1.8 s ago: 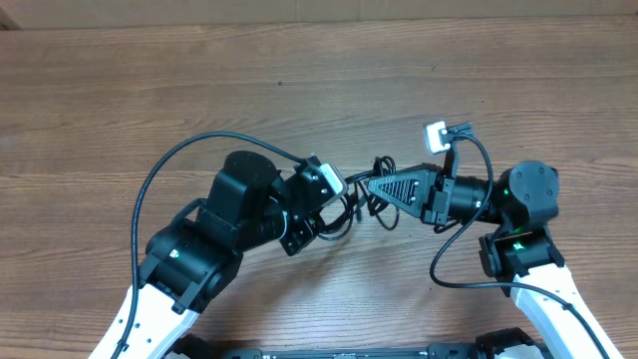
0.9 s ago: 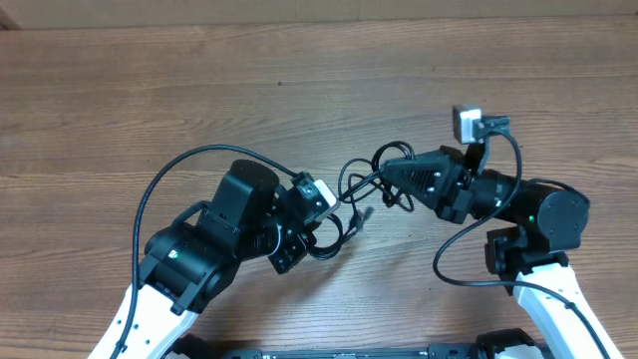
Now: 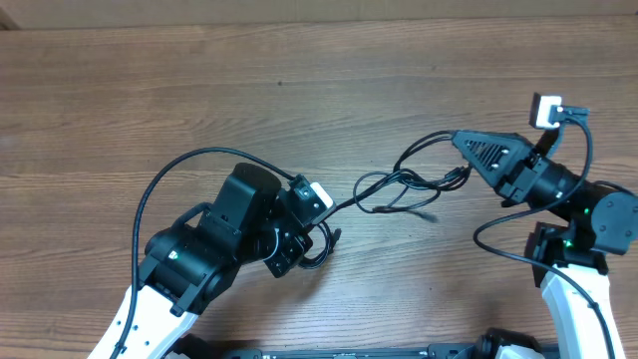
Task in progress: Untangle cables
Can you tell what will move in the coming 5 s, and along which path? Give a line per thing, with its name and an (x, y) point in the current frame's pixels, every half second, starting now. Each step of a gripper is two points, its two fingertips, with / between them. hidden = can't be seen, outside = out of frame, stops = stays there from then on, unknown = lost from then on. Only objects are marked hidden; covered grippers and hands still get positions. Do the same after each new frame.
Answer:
tangled black cables: (389, 196) (389, 195) (374, 197) (297, 210) (313, 189) (367, 192) (357, 193) (352, 193) (360, 196) (370, 199) (375, 202)
robot's left gripper: (308, 228)/(308, 229) (293, 221)/(294, 221) (280, 218)/(280, 218) (243, 214)/(243, 214) (268, 195)/(268, 195) (314, 177)/(315, 177) (318, 178)/(318, 178) (317, 179)/(317, 179) (333, 179)/(333, 180) (349, 182)/(350, 182) (358, 188)/(358, 188)
robot's right gripper: (458, 134)/(458, 133) (478, 139)/(478, 139) (476, 145)/(476, 145) (488, 136)/(488, 136) (484, 150)/(482, 141) (477, 163)/(471, 153) (450, 131)/(444, 146) (410, 157)/(436, 156) (399, 190)/(429, 154) (397, 193)/(419, 165) (399, 191)/(413, 173)

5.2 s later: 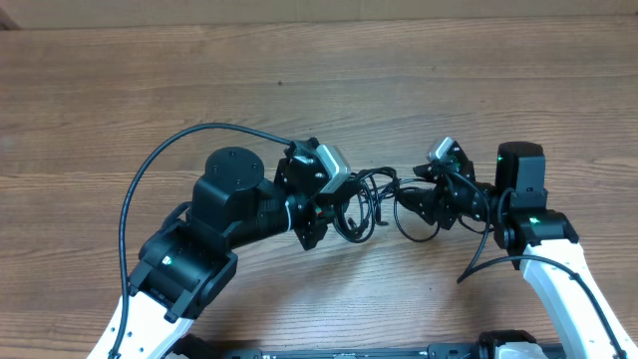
tangled black cables: (377, 203) (376, 200) (375, 200) (378, 203) (382, 216) (384, 208) (381, 191) (376, 172) (383, 168) (396, 173) (409, 177)
robot's left gripper: (360, 186)/(360, 186) (366, 191)/(366, 191) (360, 209)/(360, 209) (352, 227)/(352, 227) (354, 223)/(354, 223) (364, 203)/(364, 203) (366, 195)/(366, 195) (355, 170)/(356, 171) (363, 156)/(364, 156) (389, 149)/(389, 149) (410, 163)/(410, 164)
robot's right gripper: (398, 193)/(412, 172) (401, 184)/(401, 184) (412, 159)/(412, 159) (427, 146)/(427, 146) (415, 146)/(443, 165) (409, 145)/(436, 158) (395, 150)/(416, 143) (400, 166)/(412, 152) (402, 163)/(406, 163) (397, 165)/(400, 168) (398, 162)/(401, 165)

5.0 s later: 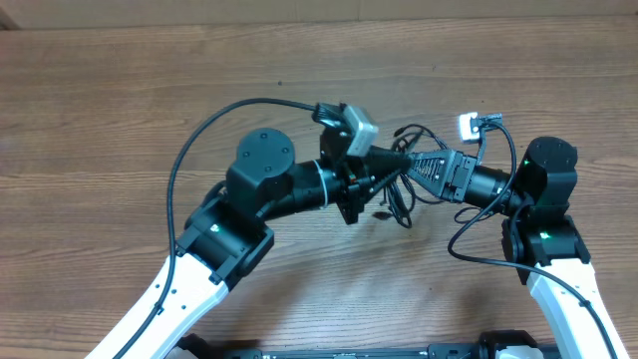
tangled black cables: (409, 177) (410, 180) (410, 181) (409, 178) (419, 166) (419, 169) (413, 184) (403, 208) (416, 226) (411, 230) (402, 231)
robot's left gripper: (410, 163)/(410, 164) (419, 170)/(419, 170) (390, 180)/(390, 180) (361, 197)/(362, 197) (365, 211)/(365, 211) (371, 215)/(371, 215) (379, 227)/(379, 227) (385, 221)/(385, 221) (385, 224)/(386, 224) (376, 211)/(376, 211) (379, 200)/(379, 201)
robot's right gripper: (398, 162)/(401, 165) (400, 162)/(400, 162) (416, 157)/(416, 157) (432, 150)/(432, 150) (437, 144)/(437, 144) (441, 132)/(441, 132) (453, 115)/(453, 115) (438, 137)/(437, 144) (429, 165)/(432, 179) (424, 190)/(429, 204) (414, 208)/(421, 220)

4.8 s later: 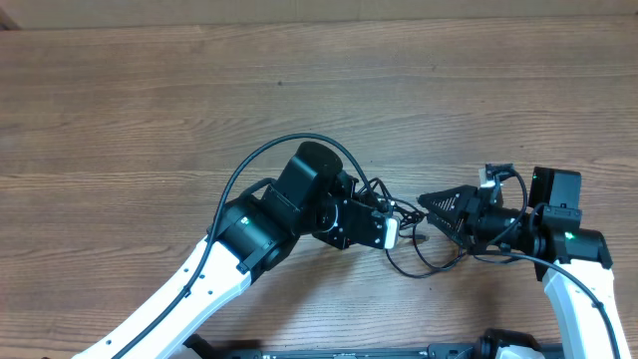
tangled black cables: (407, 227) (394, 236) (383, 241) (377, 243) (373, 239) (388, 212) (394, 207) (410, 213) (437, 212) (430, 212) (423, 210)
robot's left gripper: (376, 204)/(376, 204) (381, 198)/(381, 198) (392, 183)/(392, 183) (393, 177)/(393, 178) (396, 166)/(396, 166) (399, 159)/(399, 159) (399, 163)/(399, 163) (394, 171)/(394, 171) (398, 185)/(398, 185) (351, 199)/(351, 200) (315, 190)/(316, 190)
robot's right gripper: (421, 203)/(427, 216) (398, 221)/(405, 228) (394, 230)/(404, 237) (393, 231)/(403, 238) (392, 233)/(399, 239) (389, 228)/(394, 234) (402, 226)/(402, 226) (433, 225)/(433, 225) (475, 230)/(476, 230) (482, 228)/(482, 228) (481, 227)/(481, 227)

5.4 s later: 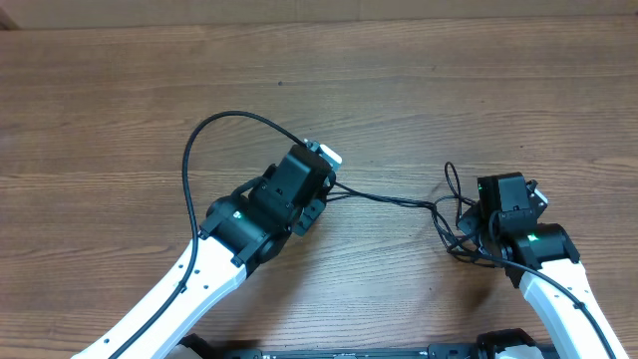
tangled black cables: (415, 208) (407, 202) (399, 197) (397, 194) (374, 187) (355, 183) (375, 197) (396, 211) (393, 206) (390, 202) (384, 201)
robot's left gripper: (298, 184)/(298, 184) (286, 170)/(286, 170) (279, 152)/(279, 153) (277, 146)/(277, 146) (278, 143)/(278, 143) (315, 144)/(315, 144) (366, 177)/(366, 177) (369, 176)/(369, 176) (376, 172)/(376, 172) (383, 158)/(383, 158) (389, 145)/(389, 145)
robot's right gripper: (479, 227)/(479, 227) (478, 227)/(478, 227) (476, 227)/(477, 227) (477, 227)/(477, 227) (445, 206)/(461, 220) (426, 198)/(452, 214) (410, 185)/(445, 193) (422, 194)/(458, 180) (404, 205)/(429, 185) (397, 199)/(416, 176) (388, 196)/(401, 175)

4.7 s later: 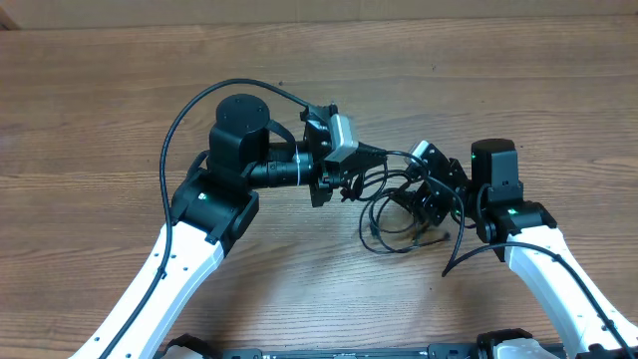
tangled black cables: (389, 202) (381, 199) (391, 194) (422, 194) (441, 200) (448, 205) (450, 207) (452, 207) (444, 207) (414, 199) (383, 192)
robot's left gripper: (384, 158)/(384, 158) (389, 144)/(389, 145) (383, 162)/(383, 163) (372, 197)/(372, 198) (373, 203)/(373, 203) (374, 206)/(374, 206) (370, 201)/(370, 202) (365, 198)/(365, 198) (365, 198)/(365, 198) (365, 197)/(365, 198) (346, 167)/(346, 167)
robot's right gripper: (392, 194)/(408, 169) (391, 192)/(392, 191) (401, 178)/(401, 178) (464, 166)/(464, 166) (498, 177)/(498, 177) (505, 187)/(506, 187) (504, 194)/(504, 194) (524, 199)/(524, 199) (508, 194)/(521, 218) (478, 173)/(504, 193) (427, 178)/(458, 185)

